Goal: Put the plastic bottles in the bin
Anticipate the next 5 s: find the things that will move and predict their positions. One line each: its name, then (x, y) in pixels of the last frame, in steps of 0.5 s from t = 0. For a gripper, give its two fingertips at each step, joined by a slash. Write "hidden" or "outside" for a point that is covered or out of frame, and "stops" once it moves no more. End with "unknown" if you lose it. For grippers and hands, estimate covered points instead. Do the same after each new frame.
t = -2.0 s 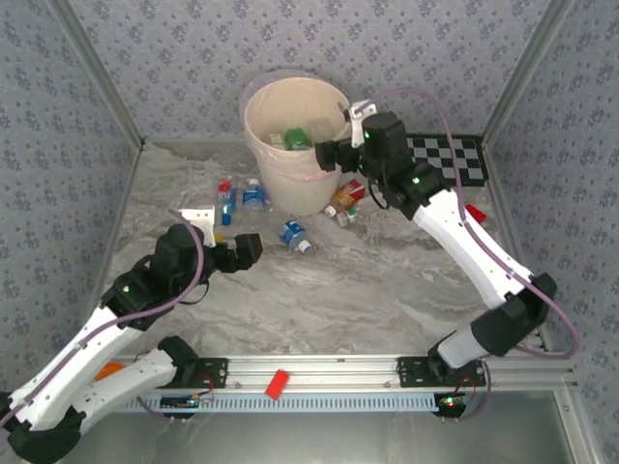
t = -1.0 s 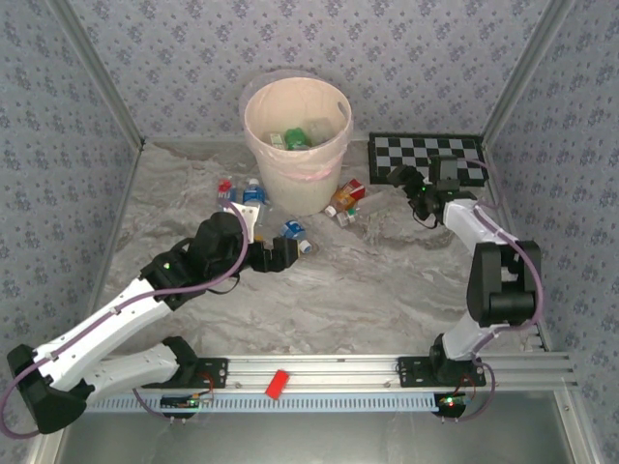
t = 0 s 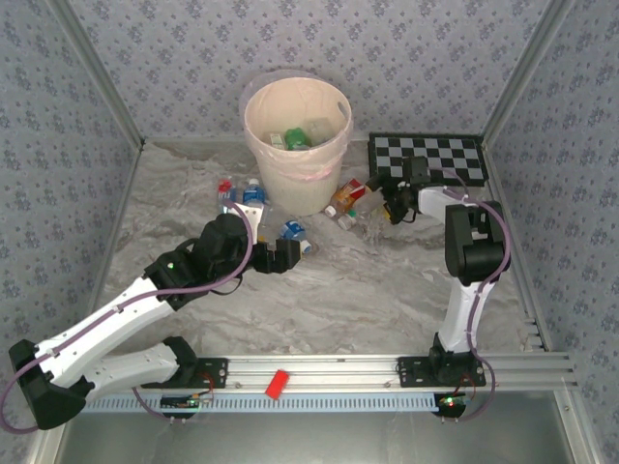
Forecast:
clear bottle with green and white label: (364, 208) (371, 200) (386, 182) (395, 128) (338, 95) (327, 96) (317, 100) (314, 136) stops
robot's left gripper: (263, 240)/(296, 245) (260, 241)/(293, 245) (255, 238)/(288, 242) (229, 231)/(265, 232) (221, 235)/(257, 235) (211, 240)/(247, 239) (206, 242)/(243, 241) (206, 242)/(243, 241) (206, 242)/(243, 242) (203, 242)/(241, 239) (195, 242)/(229, 230)
robot's right gripper: (370, 189)/(384, 212) (373, 195)/(384, 211) (396, 162)/(410, 179) (399, 106)/(422, 117) (336, 70)/(365, 71) (315, 70)/(341, 65) (310, 75)/(335, 69) (301, 80)/(339, 69) (302, 86)/(340, 74) (328, 108)/(371, 101) (353, 181)/(391, 176)

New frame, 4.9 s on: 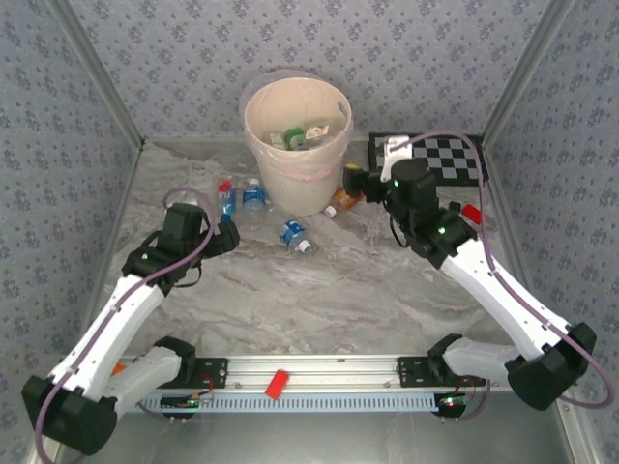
blue-capped bottle with red flower label: (226, 200) (226, 200) (226, 200) (225, 201) (223, 202) (225, 187) (235, 145) (245, 104) (258, 78) (276, 103) (284, 121)
robot's left gripper: (193, 243)/(228, 231) (199, 219)/(229, 209) (209, 197)/(236, 191) (213, 191)/(239, 186) (219, 195)/(235, 193) (203, 176)/(221, 172) (205, 122)/(226, 118) (224, 72)/(246, 70) (248, 62)/(269, 60) (249, 58)/(285, 57) (240, 58)/(278, 56)
robot's right gripper: (352, 166)/(392, 162) (356, 222)/(390, 217) (360, 239)/(391, 234) (368, 243)/(399, 242) (370, 240)/(400, 241) (369, 240)/(398, 241) (362, 234)/(390, 230) (354, 222)/(382, 215) stops

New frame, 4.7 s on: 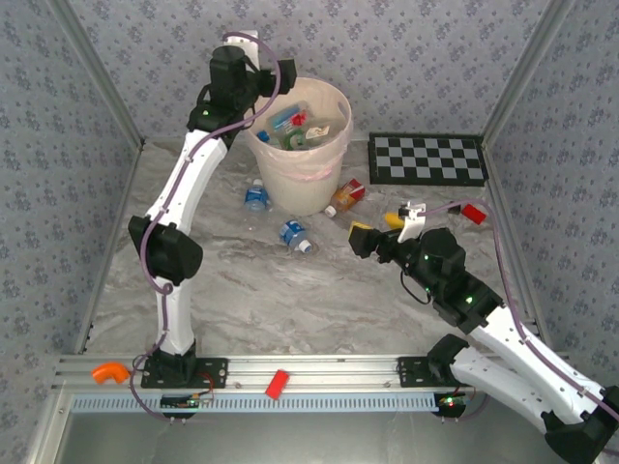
blue-label water bottle with white cap: (255, 204) (255, 204) (255, 204) (255, 204) (254, 203) (253, 202) (247, 196) (227, 165) (229, 118) (261, 88) (274, 91)
robot's left gripper: (249, 64)/(285, 62) (232, 58)/(271, 55) (200, 128)/(236, 120) (205, 202)/(232, 193) (233, 209)/(254, 201) (244, 216)/(262, 210) (240, 213)/(254, 208) (220, 192)/(236, 186) (216, 131)/(234, 125) (260, 111)/(278, 105) (264, 112)/(283, 105)
robot's right gripper: (354, 223)/(385, 217) (352, 225)/(383, 218) (343, 228)/(375, 221) (337, 232)/(369, 223) (337, 233)/(368, 224) (338, 233)/(369, 224) (338, 234)/(370, 225) (339, 234)/(370, 224) (335, 233)/(367, 222) (339, 222)/(372, 210) (346, 217)/(379, 204)

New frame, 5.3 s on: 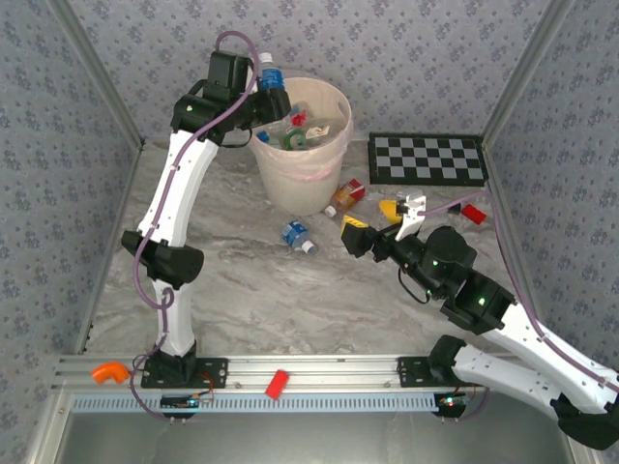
blue-label water bottle with white cap: (274, 93) (288, 134) stops
blue-label water bottle with white cap: (291, 231) (291, 231) (291, 231) (291, 231) (291, 231) (291, 231) (290, 231) (283, 229) (276, 228) (280, 222) (302, 194)
robot's left gripper: (263, 111)/(282, 105) (255, 115)/(290, 104) (255, 116)/(289, 104) (231, 146)/(267, 136) (199, 204)/(235, 195) (185, 228)/(221, 218) (180, 229)/(217, 219) (179, 227)/(215, 217) (178, 229)/(215, 219) (174, 229)/(211, 219) (183, 229)/(219, 221)
robot's right gripper: (346, 217)/(380, 204) (345, 217)/(379, 204) (345, 217)/(379, 205) (325, 226)/(359, 213) (301, 243)/(333, 227) (286, 248)/(313, 232) (283, 241)/(310, 225) (287, 241)/(309, 229) (280, 244)/(298, 232) (277, 242)/(296, 227) (305, 221)/(328, 206)

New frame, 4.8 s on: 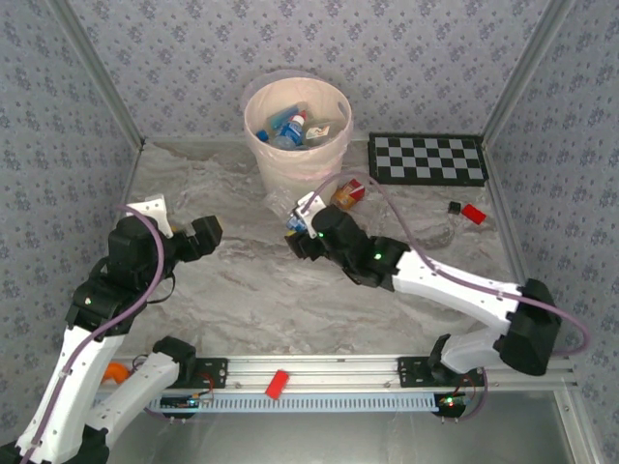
blue-label water bottle with white cap: (291, 216) (317, 161) (309, 112) (294, 105) (292, 113) (301, 119) stops
robot's left gripper: (176, 229)/(213, 220) (188, 230)/(223, 223) (186, 226)/(222, 220) (185, 228)/(221, 222) (184, 229)/(220, 224) (183, 231)/(220, 226) (182, 230)/(218, 225) (193, 230)/(228, 226) (227, 232)/(260, 232) (241, 234)/(275, 239) (236, 233)/(272, 238)
robot's right gripper: (293, 231)/(314, 216) (316, 182)/(342, 169) (308, 132)/(335, 121) (294, 122)/(318, 109) (291, 128)/(314, 113) (286, 131)/(318, 110) (293, 127)/(328, 107) (339, 140)/(379, 133) (370, 183)/(403, 190) (361, 197)/(385, 212) (346, 195)/(365, 211)

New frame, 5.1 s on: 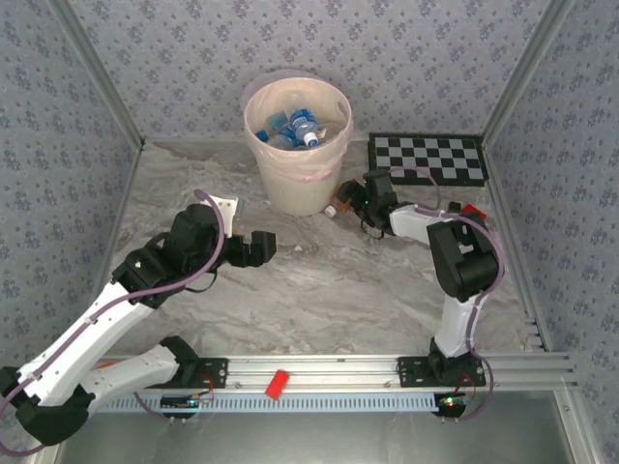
amber bottle with red label: (345, 197) (347, 198) (360, 213) (377, 230) (379, 233) (377, 231) (379, 219) (379, 167) (348, 105) (300, 96) (287, 110)
robot's left gripper: (236, 233)/(271, 237) (235, 234)/(270, 238) (235, 234)/(270, 238) (235, 237)/(271, 242) (233, 237)/(268, 241) (233, 237)/(268, 242) (233, 237)/(268, 241) (222, 233)/(259, 237) (183, 230)/(223, 228) (175, 235)/(216, 233) (170, 239)/(211, 236)
robot's right gripper: (344, 193)/(363, 209) (344, 192)/(365, 206) (356, 205)/(378, 215) (372, 223)/(399, 235) (367, 228)/(391, 240) (368, 233)/(387, 238) (374, 226)/(392, 230) (375, 170)/(396, 173) (336, 114)/(358, 113) (292, 102)/(312, 101) (274, 117)/(293, 115)

